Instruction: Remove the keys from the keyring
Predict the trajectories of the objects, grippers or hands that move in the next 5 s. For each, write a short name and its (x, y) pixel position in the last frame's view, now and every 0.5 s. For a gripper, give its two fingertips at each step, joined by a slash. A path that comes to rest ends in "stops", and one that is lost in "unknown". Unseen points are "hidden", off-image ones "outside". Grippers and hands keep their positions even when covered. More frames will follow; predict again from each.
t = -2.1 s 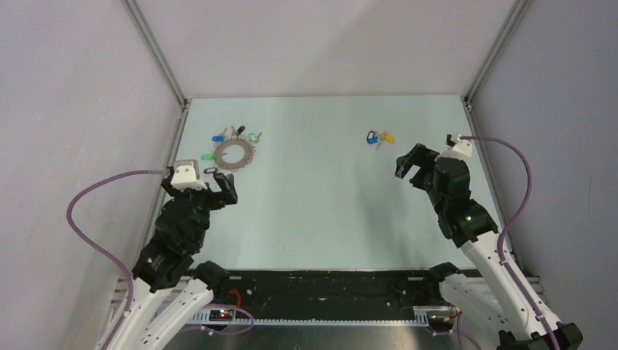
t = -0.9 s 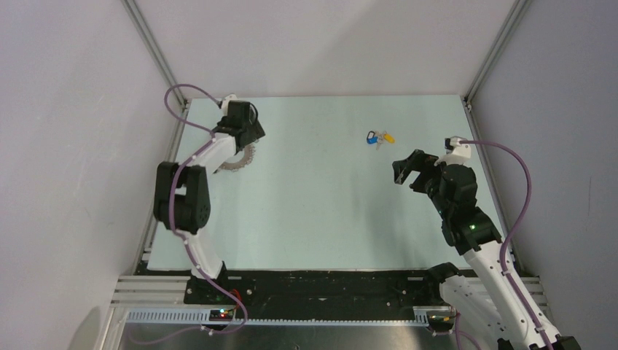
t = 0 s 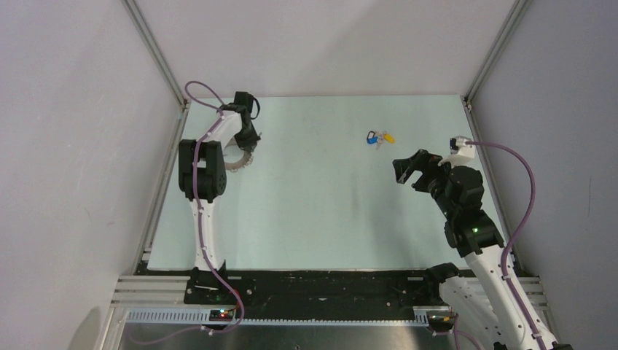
large metal keyring disc with tagged keys: (234, 153) (246, 162) (290, 176) (297, 175) (293, 174) (294, 172) (293, 172) (296, 165) (306, 138) (309, 129) (305, 138)
key with green tag: (254, 137) hidden (307, 178) (314, 179) (309, 185) (306, 186) (299, 187) (301, 178) (315, 155) (319, 140) (314, 152)
robot's left gripper: (251, 151)/(251, 151) (261, 152)/(261, 152) (287, 163)/(287, 163) (293, 161)/(293, 161) (283, 159)/(283, 159) (285, 156)/(285, 156) (285, 154)/(285, 154) (289, 151)/(289, 151) (277, 153)/(297, 167) (286, 169)/(302, 182) (304, 158)/(316, 178)
robot's right gripper: (395, 161)/(421, 166) (391, 163)/(415, 166) (358, 183)/(375, 174) (343, 191)/(351, 177) (327, 196)/(332, 177) (313, 191)/(317, 171) (306, 187)/(309, 173) (306, 173)/(306, 173) (325, 149)/(325, 149) stops

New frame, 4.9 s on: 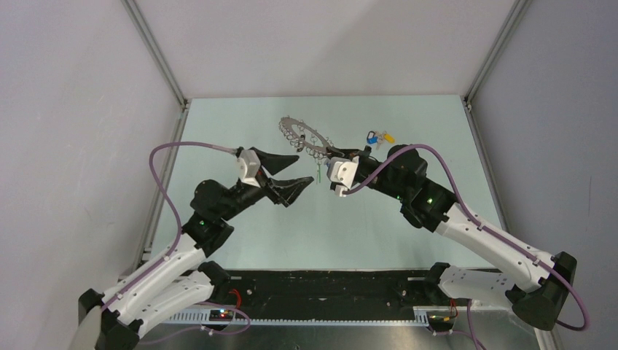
large metal keyring disc with tagged keys: (305, 137) (302, 139) (309, 138) (318, 164) (277, 190) (322, 196) (305, 167) (314, 170) (316, 185) (323, 201) (306, 213)
key with green tag: (315, 153) (310, 147) (313, 156) (305, 165) (297, 176) (302, 180) hidden hidden hidden hidden hidden
robot's left gripper: (300, 157)/(313, 177) (319, 156)/(329, 172) (321, 159)/(321, 159) (308, 167)/(308, 167) (304, 175)/(304, 175) (306, 176)/(306, 176) (300, 155)/(300, 155) (310, 152)/(310, 152) (307, 165)/(307, 165) (315, 178)/(315, 178) (315, 182)/(315, 182)
robot's right gripper: (326, 150)/(326, 149) (324, 150)/(324, 150) (326, 150)/(326, 150) (334, 171)/(335, 169) (342, 173)/(354, 161) (350, 160)/(375, 151) (346, 165)/(367, 148) (338, 166)/(351, 148) (331, 172)/(336, 161) (326, 181)/(329, 173) (318, 194)/(320, 184)

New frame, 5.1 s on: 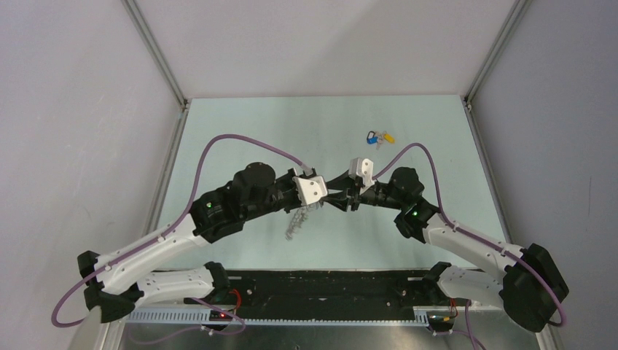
large metal keyring disc with tagged keys: (302, 215) (315, 217) (310, 214) (307, 209) (305, 209) (322, 203) (313, 202) (308, 207) (311, 197) (319, 201) (314, 206)
robot's right gripper: (317, 196)/(319, 186) (321, 195)/(322, 188) (312, 191)/(313, 185) (323, 176)/(323, 176) (318, 188)/(320, 179) (311, 186)/(314, 177) (309, 186)/(309, 186) (315, 183)/(315, 183) (317, 178)/(317, 178) (319, 179)/(319, 179) (316, 188)/(316, 188)

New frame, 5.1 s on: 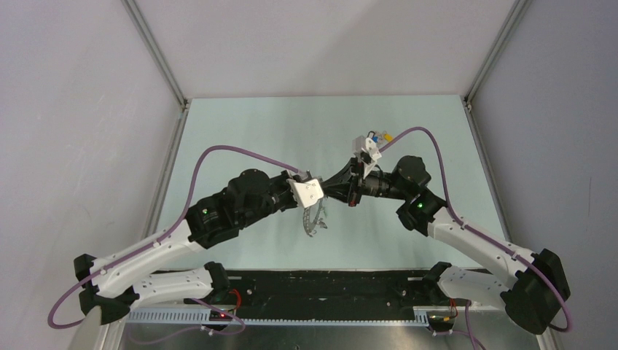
robot's left gripper: (306, 177)/(306, 177) (303, 180)/(303, 180) (306, 181)/(306, 181) (307, 178)/(307, 178) (305, 178)/(305, 178) (302, 185)/(302, 185) (301, 191)/(301, 191) (302, 193)/(302, 193) (304, 195)/(304, 195) (301, 195)/(301, 195) (306, 198)/(306, 198)
robot's right gripper: (314, 188)/(314, 188) (305, 186)/(305, 186) (310, 183)/(312, 177) (324, 194)/(327, 182) (316, 201)/(318, 193) (315, 195)/(318, 186) (310, 197)/(312, 188) (307, 200)/(308, 191) (303, 196)/(303, 194) (307, 196)/(307, 196) (312, 199)/(312, 199)

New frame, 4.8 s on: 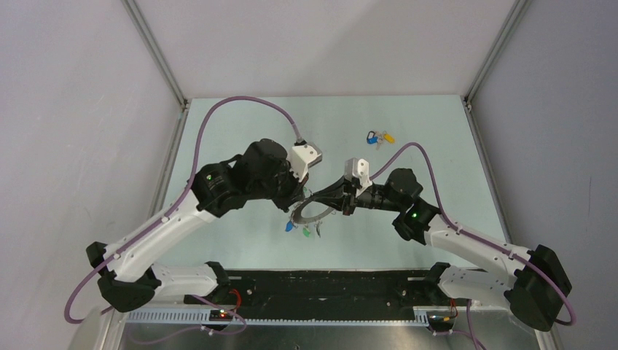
large metal keyring disc with tagged keys: (314, 208) (321, 214) (322, 206) (315, 198) (303, 189) (299, 194) (296, 189) (294, 185) (304, 196) (295, 196) (286, 194)
key with green tag: hidden (304, 209) (302, 206) (301, 195) (292, 187) stops
robot's left gripper: (303, 195)/(303, 195) (309, 203)/(309, 203) (308, 204)/(308, 204) (310, 194)/(310, 194) (299, 183)/(299, 183) stops
robot's right gripper: (310, 197)/(310, 197) (316, 204)/(316, 204) (318, 205)/(318, 205) (308, 191)/(308, 191) (325, 184)/(327, 176) (317, 192)/(318, 183) (305, 189)/(306, 179) (300, 181)/(301, 176) (297, 181)/(299, 171) (294, 180)/(295, 177) (297, 176)/(297, 176)

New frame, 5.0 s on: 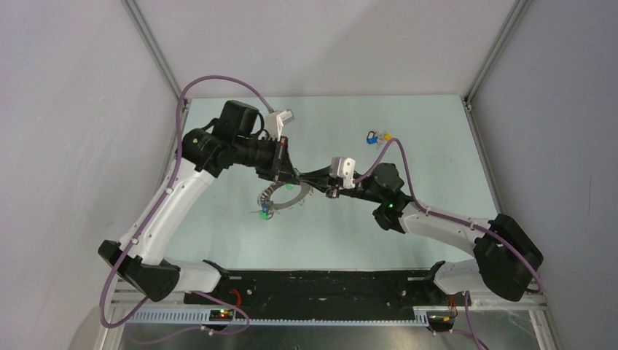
large metal keyring disc with tagged keys: (286, 194) (301, 199) (312, 204) (300, 191) (305, 193) (300, 196) (299, 188) (303, 193) (309, 195) (303, 189) (329, 176)
key with green tag: (291, 185) (292, 188) (292, 191) (291, 189) (292, 187) (292, 187) (292, 186) (292, 186) (291, 186) (292, 187) (275, 171)
robot's left gripper: (299, 181)/(299, 181) (300, 184)/(300, 184) (300, 189)/(300, 189) (301, 186)/(301, 186) (301, 184)/(301, 184) (300, 184)/(300, 184) (301, 183)/(301, 183) (300, 183)/(300, 183) (299, 182)/(299, 182) (300, 186)/(300, 186) (279, 170)/(279, 170)
robot's right gripper: (296, 175)/(296, 175) (305, 183)/(305, 183) (306, 189)/(306, 189) (304, 197)/(306, 185) (304, 191)/(307, 180) (305, 188)/(309, 176) (298, 185)/(302, 173) (298, 174)/(298, 174) (303, 179)/(303, 179) (300, 180)/(300, 180) (327, 165)/(327, 165)

